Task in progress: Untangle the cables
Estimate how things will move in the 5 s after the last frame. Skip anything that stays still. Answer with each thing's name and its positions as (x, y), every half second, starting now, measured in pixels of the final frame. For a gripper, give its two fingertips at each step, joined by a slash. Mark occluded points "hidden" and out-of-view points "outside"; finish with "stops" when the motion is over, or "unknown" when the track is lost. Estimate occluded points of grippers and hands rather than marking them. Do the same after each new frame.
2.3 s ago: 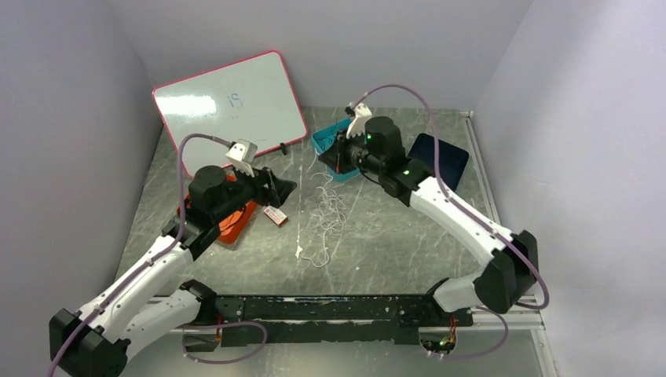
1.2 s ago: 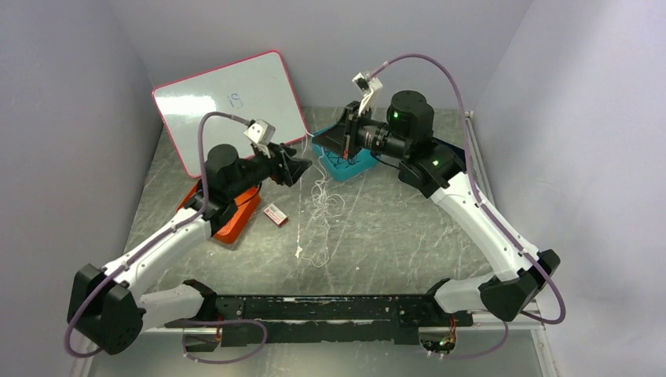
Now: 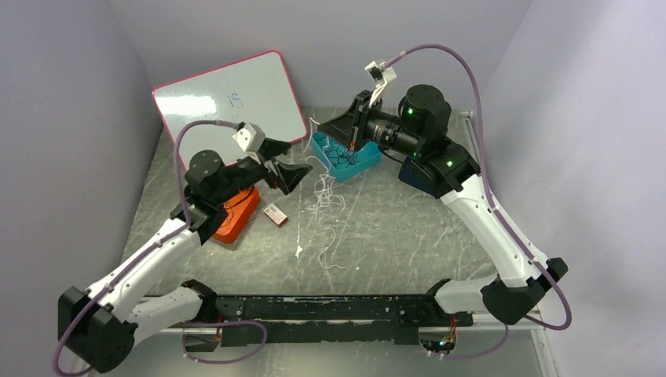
white cable: (323, 175) (312, 180) (314, 189) (318, 201) (319, 208) (317, 211) (315, 210) (316, 207) (318, 208) (317, 196) (319, 179)
white cable: (327, 227) (321, 231) (321, 234) (320, 238) (318, 242) (318, 242) stops
robot's left gripper: (292, 145)/(311, 166) (324, 143)/(336, 166) (332, 164)/(340, 181) (329, 199)/(337, 212) (326, 194)/(335, 208) (324, 190)/(333, 205) (323, 190)/(332, 206) (316, 181)/(329, 202) (297, 156)/(316, 179) (318, 171)/(332, 192) (332, 186)/(337, 197)
robot's right gripper: (319, 126)/(319, 126) (311, 128)/(311, 128) (312, 116)/(312, 116) (334, 54)/(334, 54) (331, 110)/(338, 106) (325, 185)/(334, 171) (324, 192)/(332, 181) (328, 179)/(328, 179) (331, 177)/(331, 177) (320, 160)/(320, 160) (317, 138)/(317, 138)

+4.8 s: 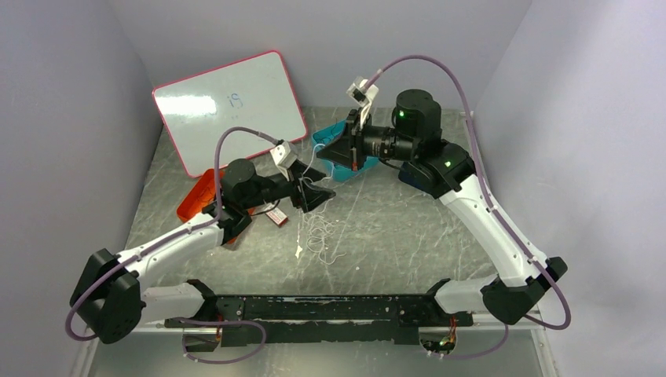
white cable: (316, 190) (322, 167) (329, 147) (340, 138) (356, 139) (371, 150) (369, 163) (351, 166) (348, 163) (346, 161) (349, 157)
robot's left gripper: (327, 176)/(335, 193) (333, 201)/(335, 204) (333, 221)/(333, 223) (332, 228)/(333, 229) (329, 226)/(330, 228) (319, 218)/(324, 225) (309, 192)/(322, 204) (318, 173)/(328, 184) (328, 180)/(336, 193) (346, 190)/(350, 205) (350, 189)/(357, 204)
robot's right gripper: (318, 152)/(318, 152) (317, 121)/(317, 121) (340, 71)/(340, 71) (355, 59)/(355, 59) (398, 53)/(398, 53) (406, 63)/(406, 63) (391, 70)/(391, 70) (366, 81)/(366, 81) (364, 72)/(364, 72) stops

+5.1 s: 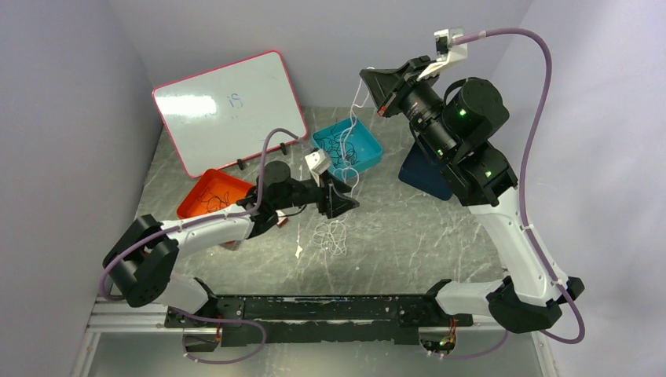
white cable: (350, 156) (349, 154) (352, 152) (357, 142) (371, 119) (398, 97) (431, 83) (474, 82) (510, 82) (603, 70) (502, 52)
robot's left gripper: (353, 190)/(360, 204) (356, 187)/(363, 198) (358, 192)/(358, 193) (339, 216)/(340, 216) (327, 226)/(327, 226) (322, 230)/(323, 230) (323, 228)/(324, 228) (325, 226)/(326, 226) (325, 224)/(325, 224) (324, 221)/(325, 221) (321, 227)/(322, 227)
robot's right gripper: (364, 69)/(364, 69) (363, 70)/(363, 70) (367, 69)/(367, 69) (375, 65)/(375, 65) (423, 24)/(423, 24) outside outside outside outside outside outside

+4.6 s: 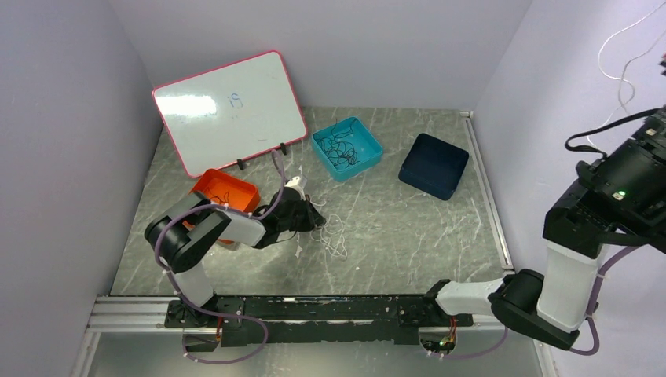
white cable: (622, 68) (488, 62) (440, 105) (446, 106) (449, 87) (452, 116) (447, 136) (445, 155) (441, 167) (439, 170) (438, 173)
robot's left gripper: (324, 220)/(324, 220) (322, 226)/(323, 226) (321, 227)/(322, 227) (320, 230)/(320, 230) stops
robot's right gripper: outside outside (494, 3)/(494, 3) (476, 6)/(476, 6) (502, 4)/(502, 4) (487, 24)/(487, 24) (484, 53)/(484, 53) (467, 98)/(467, 98) (446, 127)/(446, 127) (434, 148)/(437, 150) (427, 153)/(435, 157)

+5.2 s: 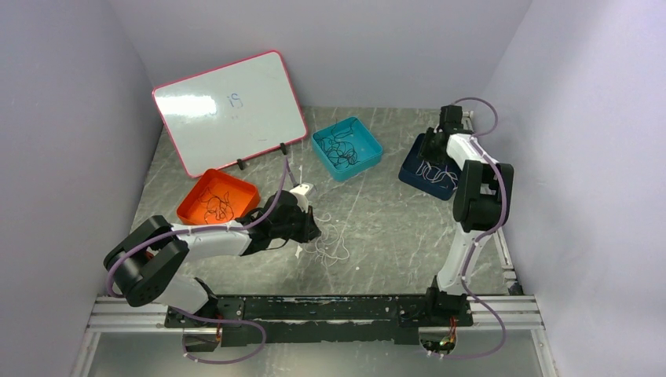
white cable: (437, 174) (428, 172) (419, 170) (421, 171) (421, 172) (422, 173) (422, 173) (423, 173) (423, 174) (423, 174) hidden
dark blue bin: (434, 166) (428, 166) (420, 166) stops
robot's right gripper: (418, 160)/(425, 163) (398, 163)/(405, 165) (396, 150)/(406, 153) (411, 141)/(429, 144) (399, 156)/(412, 158) (404, 166)/(412, 167) (413, 158)/(413, 158) (411, 155)/(423, 156) (420, 178)/(426, 178) (406, 146)/(417, 148) (344, 188)/(353, 182)

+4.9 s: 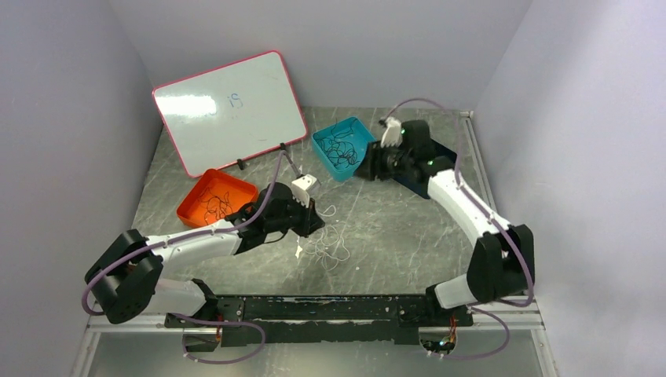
white cable: (327, 240) (327, 238) (327, 237) (323, 223) (319, 207) (315, 192) (314, 195) (312, 199) (310, 203) (316, 192) (321, 180)
robot's left gripper: (324, 223)/(324, 223) (326, 221)/(326, 221) (326, 219)/(326, 219) (327, 220)/(327, 220) (311, 212)/(321, 219) (292, 182)/(309, 192) (298, 164)/(315, 178) (307, 160)/(323, 178) (320, 154)/(332, 166) (328, 182)/(332, 188) (333, 205)/(334, 207)
robot's right gripper: (355, 173)/(365, 171) (343, 188)/(351, 175) (325, 215)/(327, 198) (328, 207)/(329, 204) (328, 173)/(328, 173) (323, 155)/(323, 155) (320, 154)/(320, 154) (318, 155)/(318, 155) (314, 154)/(314, 154) (318, 136)/(318, 136) (327, 110)/(327, 110)

